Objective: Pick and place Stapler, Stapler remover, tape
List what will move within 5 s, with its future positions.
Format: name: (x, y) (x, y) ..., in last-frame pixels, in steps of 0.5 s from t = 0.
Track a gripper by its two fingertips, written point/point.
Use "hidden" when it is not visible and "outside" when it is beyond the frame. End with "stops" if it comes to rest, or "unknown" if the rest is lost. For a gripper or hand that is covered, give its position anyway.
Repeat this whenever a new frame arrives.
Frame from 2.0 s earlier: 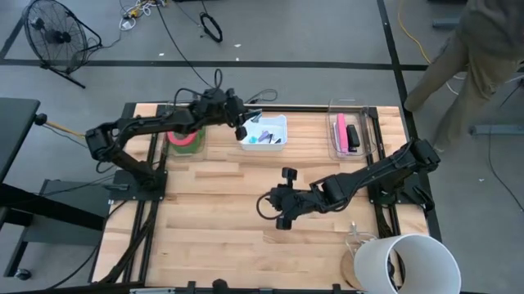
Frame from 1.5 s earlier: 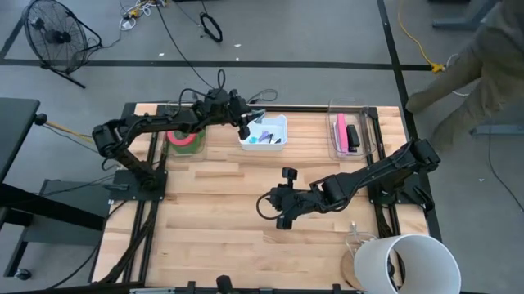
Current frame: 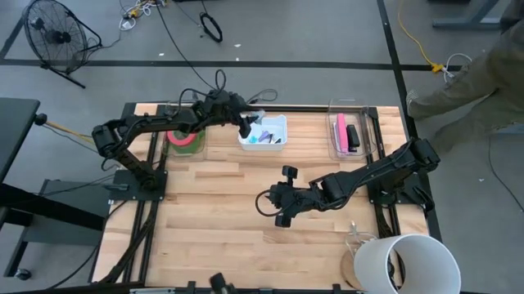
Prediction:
pale blue-grey staple remover: (258, 116) (257, 120) (257, 124) (254, 127) (252, 129) (252, 131) (266, 131) (271, 131) stops
robot's left gripper: (255, 108)/(260, 118) (253, 111)/(260, 121) (250, 119)/(258, 124) (250, 124)/(255, 128) (242, 123)/(251, 132) (249, 125)/(257, 132) (252, 123)/(257, 129) (248, 119)/(257, 127) (235, 126)/(241, 136) (229, 133)/(235, 140) (236, 133)/(242, 139)

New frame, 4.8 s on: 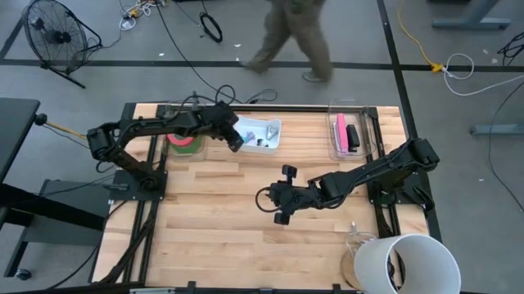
white plastic bin: (255, 134) (255, 134) (260, 136) (264, 137) (268, 139) stops
pale blue-grey staple remover: (272, 131) (272, 131) (275, 132) (279, 133) (282, 134) stops
robot's left gripper: (236, 132)/(242, 138) (230, 130)/(236, 137) (233, 136)/(239, 141) (242, 141)/(249, 144) (244, 139)/(250, 144) (243, 150)/(247, 156) (256, 191)/(255, 202) (254, 194)/(252, 205) (250, 185)/(249, 195) (249, 183)/(248, 193) (237, 172)/(235, 184)
robot's right gripper: (266, 194)/(267, 191) (266, 196)/(267, 192) (266, 196)/(266, 192) (266, 196)/(266, 192) (266, 196)/(266, 192) (266, 196)/(267, 192) (264, 193)/(265, 190) (266, 195)/(266, 192) (267, 188)/(268, 185) (268, 187)/(268, 184) (293, 190)/(292, 187)

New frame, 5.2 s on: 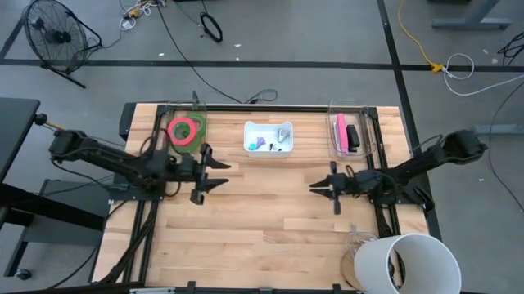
robot's left gripper: (231, 167)/(229, 180) (213, 153)/(211, 166) (177, 124)/(176, 137) (120, 111)/(117, 124) (90, 108)/(86, 122) (151, 129)/(150, 141) (197, 149)/(197, 160) (204, 156)/(204, 167) (206, 161)/(206, 172) stops
robot's right gripper: (307, 190)/(307, 187) (318, 187)/(318, 184) (331, 176)/(331, 172) (342, 169)/(341, 165) (342, 169)/(341, 166) (333, 170)/(333, 167) stops

